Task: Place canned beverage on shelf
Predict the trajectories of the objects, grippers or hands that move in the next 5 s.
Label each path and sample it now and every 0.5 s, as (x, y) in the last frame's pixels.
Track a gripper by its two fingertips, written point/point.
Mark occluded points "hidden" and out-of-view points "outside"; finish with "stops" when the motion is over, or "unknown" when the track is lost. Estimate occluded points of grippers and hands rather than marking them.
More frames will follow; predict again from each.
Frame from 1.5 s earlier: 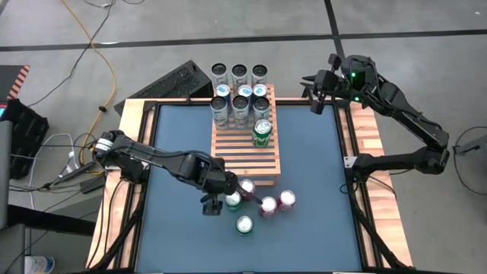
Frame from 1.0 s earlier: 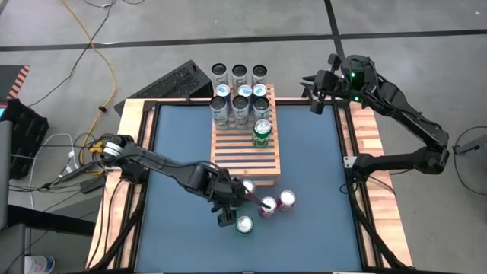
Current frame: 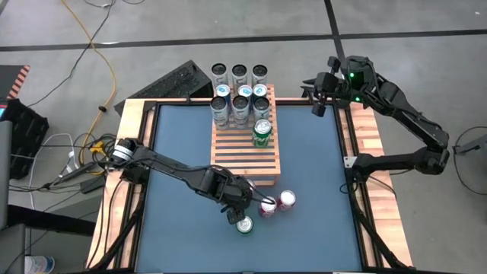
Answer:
green soda can: hidden hidden hidden (232, 174) (236, 158) (240, 142) (242, 135) stops
robot's left gripper: (234, 193)/(240, 209) (234, 197)/(239, 209) (233, 190)/(237, 202) (232, 157)/(235, 171) (237, 129)/(237, 143) (242, 118)/(241, 131) (246, 124)/(245, 137) (248, 120)/(246, 136) (247, 115)/(246, 133) (245, 119)/(244, 139) (241, 151)/(243, 173)

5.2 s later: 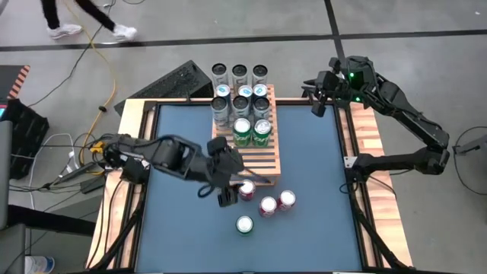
robot's left gripper: (241, 162)/(245, 183) (248, 186)/(253, 208) (251, 207)/(255, 228) (256, 222)/(260, 243) (248, 213)/(252, 234) (248, 213)/(250, 234) (250, 211)/(250, 231) (250, 214)/(251, 234) (248, 215)/(249, 234) stops
robot's right gripper: (302, 86)/(303, 83) (300, 89)/(301, 86) (297, 92)/(298, 89) stops

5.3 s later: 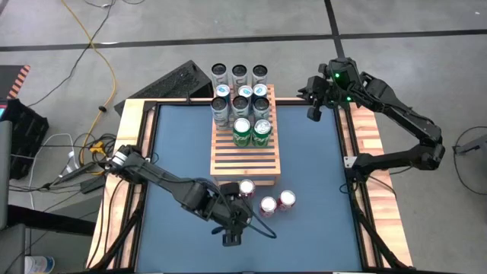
green soda can: hidden (234, 189) (218, 142) (219, 137) (219, 135) stops
robot's left gripper: (246, 209)/(247, 225) (235, 175)/(234, 192) (220, 130)/(219, 146) (217, 122)/(215, 137) (219, 125)/(218, 139) (221, 119)/(219, 132) (222, 122)/(221, 136) (223, 120)/(222, 135) (223, 118)/(222, 135) (225, 116)/(224, 134) (226, 109)/(226, 129)
robot's right gripper: (297, 95)/(298, 92) (300, 91)/(301, 88) (303, 88)/(304, 85) (303, 88)/(305, 84) stops

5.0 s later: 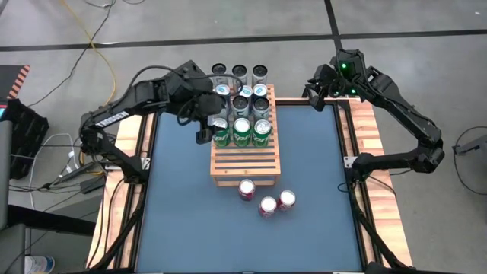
red soda can: (247, 190) (247, 190) (247, 190) hidden hidden (247, 190) hidden hidden hidden (250, 199) (252, 200)
robot's left gripper: (226, 109)/(226, 129) (227, 130)/(228, 152) (245, 164)/(245, 186) (256, 187)/(256, 208) (256, 187)/(256, 207) (256, 180)/(252, 199) (255, 187)/(252, 203) (247, 199)/(244, 213) (252, 188)/(250, 201) (255, 188)/(249, 205) (258, 185)/(250, 202)
robot's right gripper: (306, 85)/(307, 82) (306, 85)/(308, 81) (306, 85)/(307, 82) (305, 89)/(306, 86) (305, 91)/(306, 88) (306, 92)/(307, 89) stops

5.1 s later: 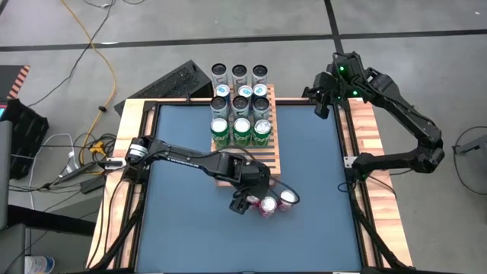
robot's left gripper: (260, 185)/(253, 202) (262, 189)/(256, 207) (254, 191)/(248, 209) (252, 191)/(246, 209) (249, 194)/(245, 209) (251, 198)/(248, 207) (252, 193)/(248, 211) (247, 186)/(246, 205) (247, 189)/(249, 208) (248, 194)/(250, 209) (251, 196)/(252, 208)

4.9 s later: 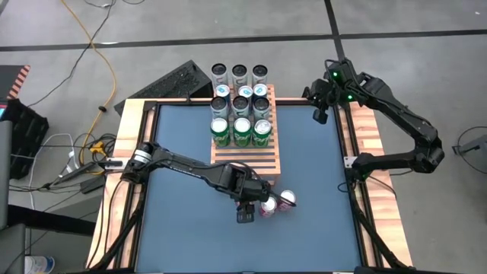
red soda can: (243, 200) (243, 202) (242, 204) (243, 204) (243, 204) (243, 205) (245, 206) (247, 204) (249, 201) (252, 191) (255, 168)
robot's left gripper: (251, 196)/(252, 208) (260, 196)/(256, 211) (246, 194)/(237, 211) (249, 186)/(239, 203) (251, 194)/(239, 210) (253, 197)/(240, 212) (256, 198)/(242, 211) (253, 200)/(243, 212) (252, 197)/(246, 212) (255, 182)/(251, 199) (261, 153)/(258, 171)

